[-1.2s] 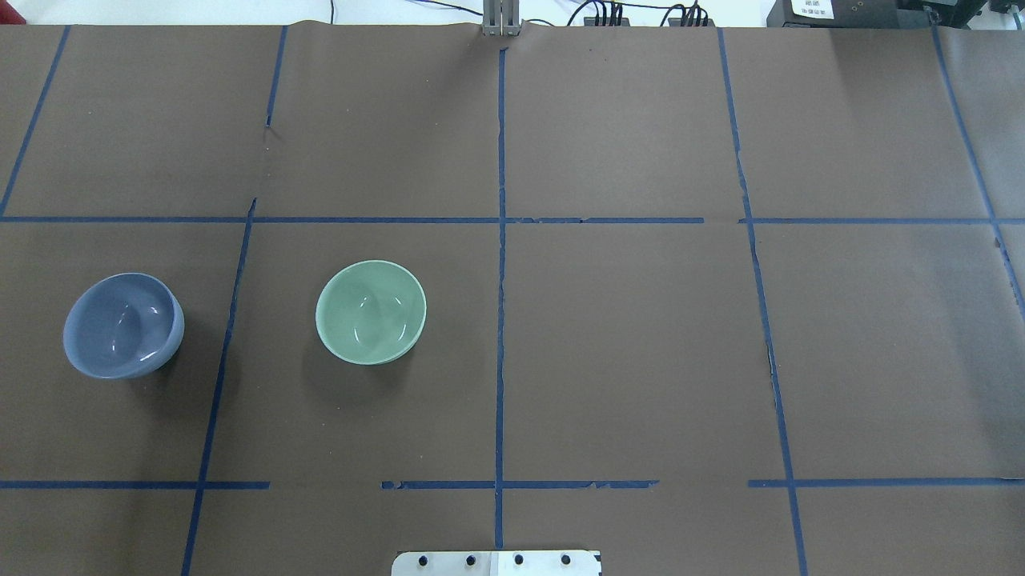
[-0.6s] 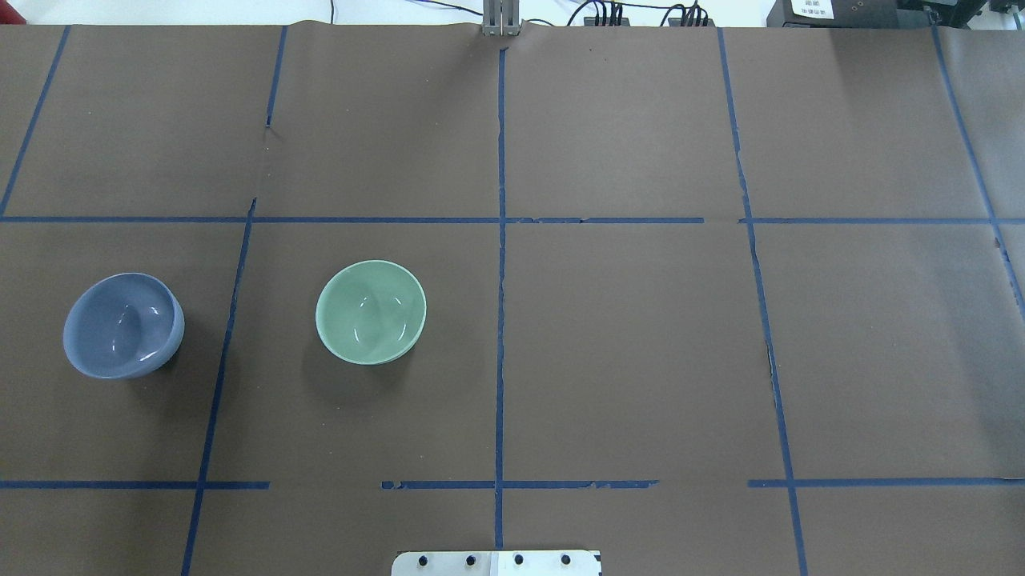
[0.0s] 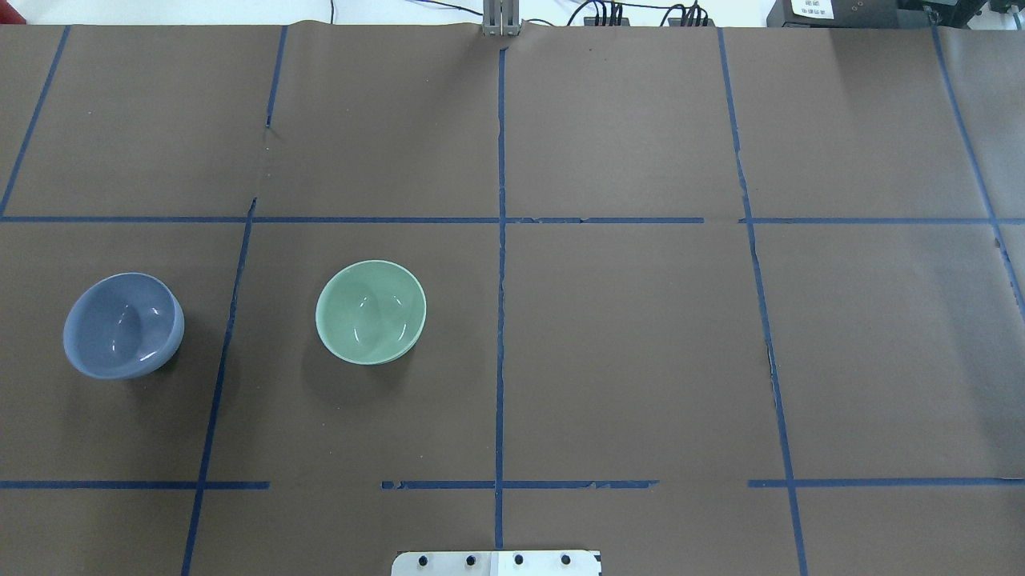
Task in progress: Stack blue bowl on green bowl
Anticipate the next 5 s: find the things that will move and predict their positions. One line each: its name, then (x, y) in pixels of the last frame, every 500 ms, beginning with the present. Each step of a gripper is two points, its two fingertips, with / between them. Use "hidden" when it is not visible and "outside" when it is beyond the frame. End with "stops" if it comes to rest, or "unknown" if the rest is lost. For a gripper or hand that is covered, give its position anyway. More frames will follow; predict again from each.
blue bowl: (123, 326) (123, 326) (123, 326) (128, 320) (148, 295) (184, 253) (259, 269) (340, 293) (363, 308) stops
robot's left gripper: outside outside/(36, 290) (25, 315)/(83, 310) (63, 316)/(72, 315) (76, 305)/(78, 305) (124, 263)/(127, 262) (243, 286)/(245, 285) (290, 328)/(293, 326) (306, 325)/(309, 324) stops

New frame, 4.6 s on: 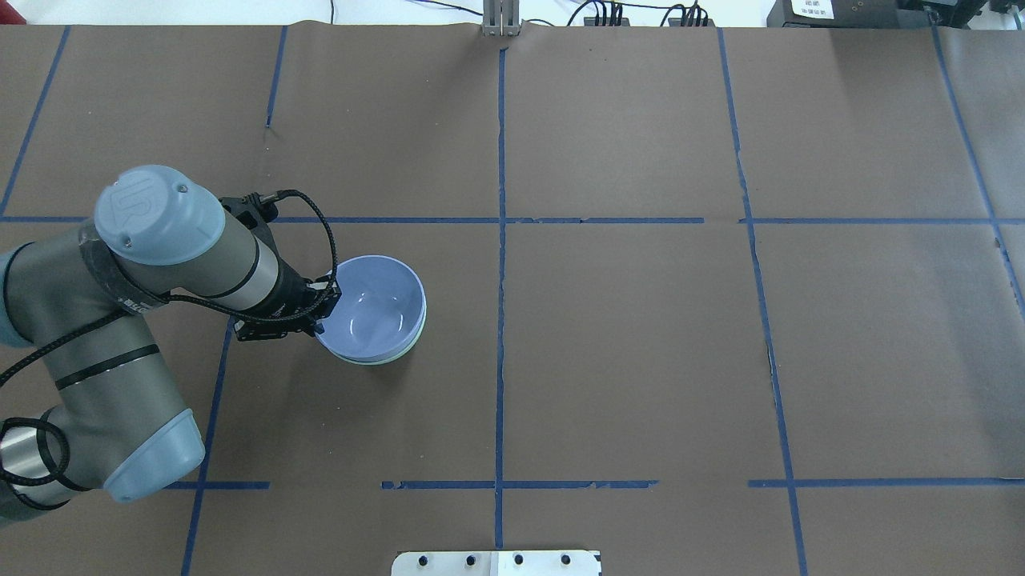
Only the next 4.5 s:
robot's left gripper: (309, 328)/(311, 327) (308, 330)/(313, 327) (268, 315)/(326, 291) (121, 255)/(192, 244) outside outside outside stops

